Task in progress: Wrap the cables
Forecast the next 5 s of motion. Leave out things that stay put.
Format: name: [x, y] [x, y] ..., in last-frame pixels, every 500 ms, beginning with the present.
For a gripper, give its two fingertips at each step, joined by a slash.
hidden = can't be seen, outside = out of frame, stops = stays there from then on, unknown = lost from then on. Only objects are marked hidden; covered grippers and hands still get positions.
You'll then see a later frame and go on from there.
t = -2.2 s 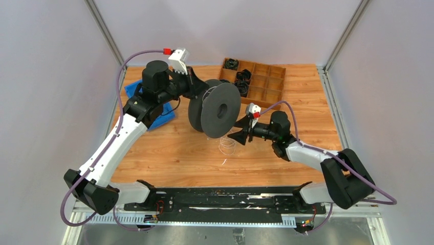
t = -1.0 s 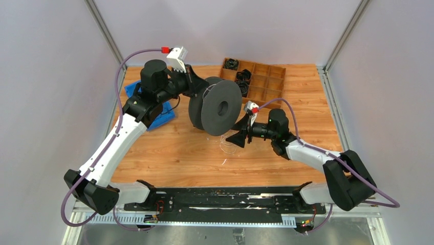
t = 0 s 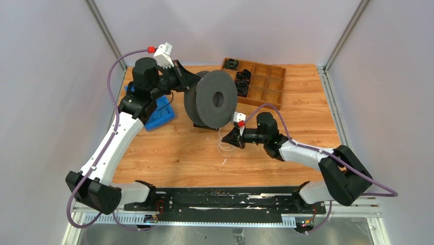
dark grey spool: [211, 99] [203, 94] [197, 93] [197, 98] [201, 108] [203, 113] [207, 117] [215, 121] [219, 117] [219, 106] [214, 100]
thin white cable: [223, 137] [214, 144] [206, 144] [204, 136] [207, 127] [218, 114] [224, 110] [230, 113] [231, 120] [233, 131] [227, 135]
robot's left gripper: [199, 77]/[200, 77] [189, 73]/[189, 73] [182, 75]/[182, 75] [186, 79]/[187, 79] [196, 87]/[196, 87] [201, 93]/[202, 93] [213, 100]/[214, 100] [218, 102]/[219, 102] [218, 93]/[218, 93] [211, 82]/[212, 82] [199, 79]/[200, 79]
robot's right gripper: [221, 141]/[221, 140] [212, 157]/[212, 156] [200, 160]/[200, 159] [198, 151]/[198, 151] [204, 124]/[204, 123] [227, 88]/[227, 88] [237, 81]/[237, 80] [246, 86]/[247, 85] [248, 105]/[248, 104] [243, 110]/[244, 109] [238, 115]/[238, 114]

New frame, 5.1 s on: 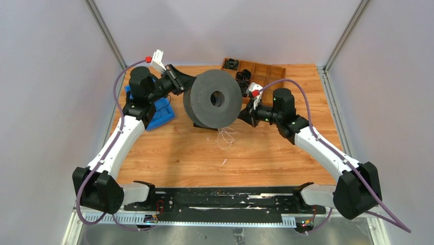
dark grey spool: [213, 99] [206, 98] [200, 97] [196, 97] [195, 97] [194, 97] [195, 99] [197, 103] [199, 105] stops
thin white cable: [226, 135] [218, 136] [213, 137] [211, 136] [214, 134] [217, 131] [214, 132] [207, 137] [206, 140] [205, 131] [206, 120]
robot's left gripper: [199, 78]/[199, 78] [190, 77]/[190, 77] [184, 82]/[184, 82] [179, 83]/[179, 83] [178, 82]/[178, 82] [176, 83]/[177, 83] [178, 83]/[178, 83] [181, 86]/[181, 86] [184, 86]/[184, 86] [187, 86]/[187, 86] [193, 88]/[193, 88]
robot's right gripper: [236, 116]/[237, 115] [225, 124]/[225, 124] [211, 132]/[211, 131] [213, 131]/[213, 131] [219, 128]/[219, 128] [219, 125]/[219, 124] [218, 126]/[218, 125] [202, 134]/[202, 133] [197, 131]/[197, 131] [199, 124]/[199, 123] [207, 111]/[207, 111]

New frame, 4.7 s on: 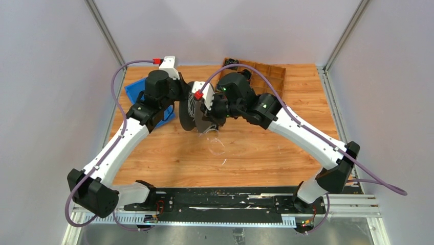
dark grey spool: [199, 108] [200, 108] [204, 102] [214, 105] [215, 100] [215, 95] [215, 91] [211, 87] [203, 85] [195, 87] [190, 92]
thin white cable: [205, 124] [207, 117] [210, 114] [223, 128] [228, 126] [233, 124] [234, 126] [234, 126] [222, 125] [200, 124] [190, 125]
robot's left gripper: [189, 86]/[190, 86] [193, 86]/[193, 86] [196, 80]/[196, 80] [207, 79]/[207, 79] [208, 73]/[208, 73] [203, 67]/[204, 67] [201, 65]/[201, 65] [198, 62]/[198, 62] [183, 63]/[184, 63] [171, 67]/[172, 67] [177, 74]/[178, 74]
robot's right gripper: [202, 119]/[202, 118] [219, 118]/[219, 116] [231, 136]/[236, 127] [235, 131]/[240, 122] [234, 131]/[238, 120] [231, 128]/[236, 118] [234, 132]/[238, 123] [236, 131]/[236, 130] [220, 155]/[220, 155] [197, 168]/[197, 167] [190, 158]/[190, 157]

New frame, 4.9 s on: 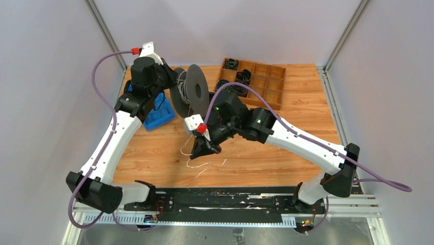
dark grey spool: [190, 91] [194, 96] [197, 98] [193, 88] [193, 89] [193, 93] [200, 102] [204, 108] [205, 112] [208, 114] [212, 116]
thin white cable: [190, 125] [193, 126] [196, 126] [197, 121] [192, 124] [187, 129] [188, 134] [193, 126] [204, 107] [217, 101] [226, 106]
robot's left gripper: [176, 73]/[176, 72] [185, 80]/[186, 79] [187, 79]/[187, 79] [179, 64]/[180, 64] [175, 66]/[175, 66] [179, 74]/[179, 74] [190, 81]/[190, 81] [195, 84]/[195, 84] [199, 91]/[199, 91] [205, 94]/[205, 94] [209, 96]/[210, 96]
robot's right gripper: [190, 159]/[190, 158] [189, 151]/[189, 150] [199, 151]/[199, 151] [212, 165]/[212, 164] [198, 183]/[197, 183] [179, 166]/[179, 165] [176, 137]/[176, 136] [181, 123]/[181, 123] [205, 89]/[205, 88] [230, 72]/[230, 71] [250, 88]/[251, 87]

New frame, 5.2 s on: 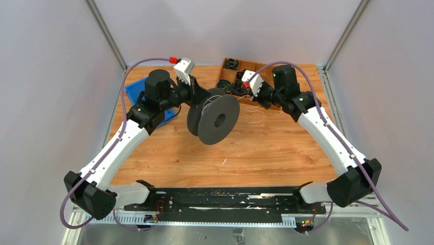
dark grey spool: [214, 116] [215, 107] [215, 99] [212, 95] [208, 95] [204, 99] [203, 100] [204, 97] [205, 90] [209, 86] [210, 86]
thin white cable: [231, 108] [245, 126] [233, 131] [217, 140] [205, 140] [196, 138] [191, 131] [198, 123] [216, 116] stops
robot's left gripper: [210, 93]/[210, 93] [208, 84]/[208, 84] [203, 76]/[203, 76] [197, 74]/[197, 74] [191, 78]/[192, 77] [189, 82]/[189, 82] [188, 83]/[189, 82] [190, 82]/[190, 82] [188, 73]/[188, 73] [192, 67]/[192, 67] [193, 67]/[193, 67]
robot's right gripper: [253, 97]/[253, 97] [248, 113]/[248, 113] [237, 125]/[237, 125] [222, 137]/[223, 136] [211, 135]/[211, 134] [201, 132]/[201, 132] [198, 129]/[198, 128] [201, 132]/[202, 125] [231, 130]/[234, 120] [237, 113]/[244, 106] [230, 103]/[236, 96]

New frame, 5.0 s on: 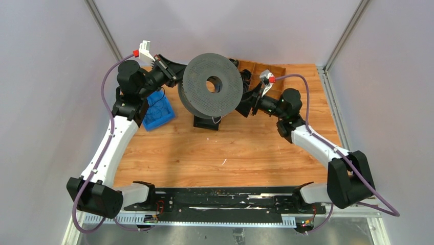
dark grey spool: [210, 86] [210, 86] [209, 85] [204, 84] [198, 82] [197, 87] [202, 95] [206, 104] [208, 109] [210, 112] [212, 113]
thin white cable: [216, 118] [216, 118] [220, 117] [212, 123] [204, 128] [190, 118] [193, 117] [197, 117] [201, 114] [205, 109] [208, 106]
robot's left gripper: [193, 67]/[193, 67] [193, 67]/[194, 67] [192, 67]/[192, 67] [187, 61]/[187, 61] [180, 66]/[180, 66] [182, 71]/[182, 71] [191, 79]/[191, 79] [197, 83]/[197, 83] [200, 86]/[200, 86] [203, 89]/[203, 89] [207, 91]/[207, 91]
robot's right gripper: [230, 104]/[235, 96] [225, 104]/[228, 99] [228, 108]/[229, 107] [224, 148]/[224, 147] [205, 157]/[204, 156] [191, 145]/[191, 144] [193, 128]/[193, 128] [198, 114]/[198, 113] [204, 103]/[204, 102] [214, 89]/[214, 88] [226, 76]/[226, 75]

